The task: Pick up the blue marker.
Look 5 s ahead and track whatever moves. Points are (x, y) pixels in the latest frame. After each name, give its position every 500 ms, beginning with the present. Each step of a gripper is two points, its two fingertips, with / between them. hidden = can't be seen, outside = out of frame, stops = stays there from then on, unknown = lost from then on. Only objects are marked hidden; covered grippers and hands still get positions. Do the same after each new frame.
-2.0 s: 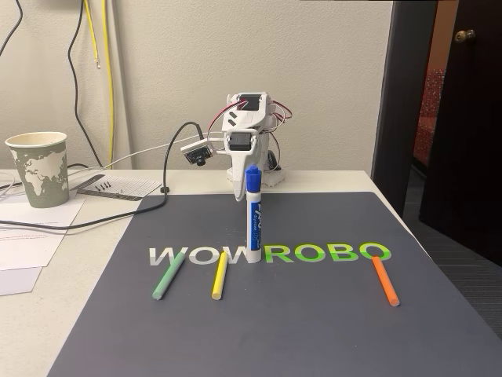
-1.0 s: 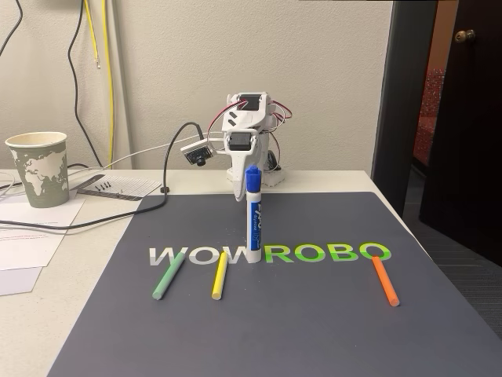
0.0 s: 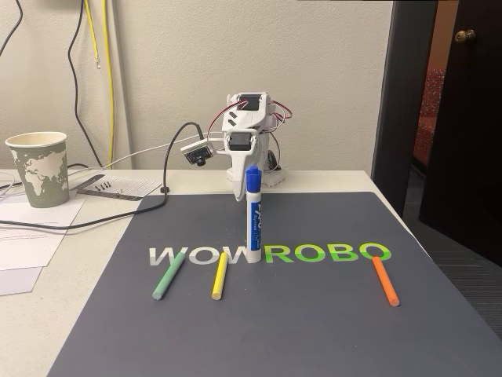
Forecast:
gripper: (237, 201)/(237, 201) (237, 201)/(237, 201) (237, 201)/(237, 201) (238, 201)/(238, 201) (237, 200)/(237, 200) (236, 196)/(236, 196) (232, 185)/(231, 181) (233, 180)/(234, 174) (240, 151)/(245, 145) (241, 143)/(258, 137) (244, 155)/(269, 153)

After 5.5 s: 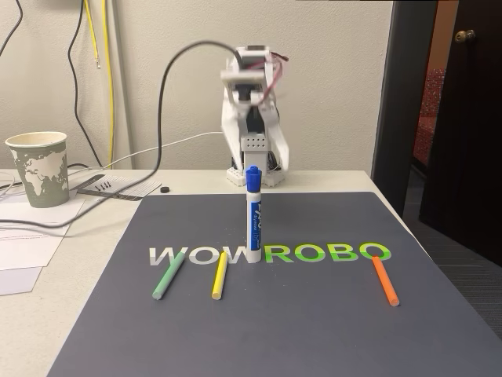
blue marker: (254, 214) (254, 214) (254, 214) (254, 214) (252, 214) (251, 214) (251, 207) (248, 189) (232, 166) (221, 159) (217, 152)
gripper: (245, 175)/(277, 174) (246, 197)/(279, 195) (247, 211)/(279, 209) (247, 220)/(279, 218) (247, 224)/(265, 223) (249, 225)/(257, 224) (249, 225)/(257, 224) (249, 193)/(256, 191) (230, 172)/(231, 167) (221, 166)/(219, 160) (216, 158)/(213, 152)

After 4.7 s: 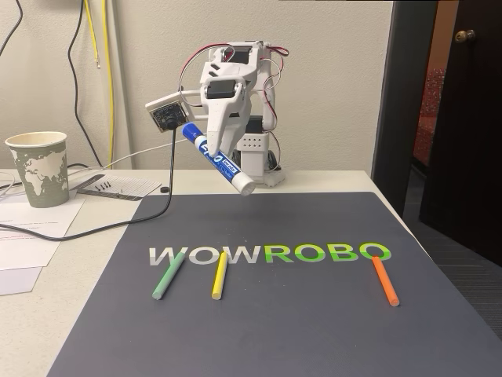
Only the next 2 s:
blue marker: (218, 159) (216, 146) (216, 137) stops
gripper: (217, 166)/(214, 160) (216, 153)/(213, 147) (215, 142)/(212, 136) stops

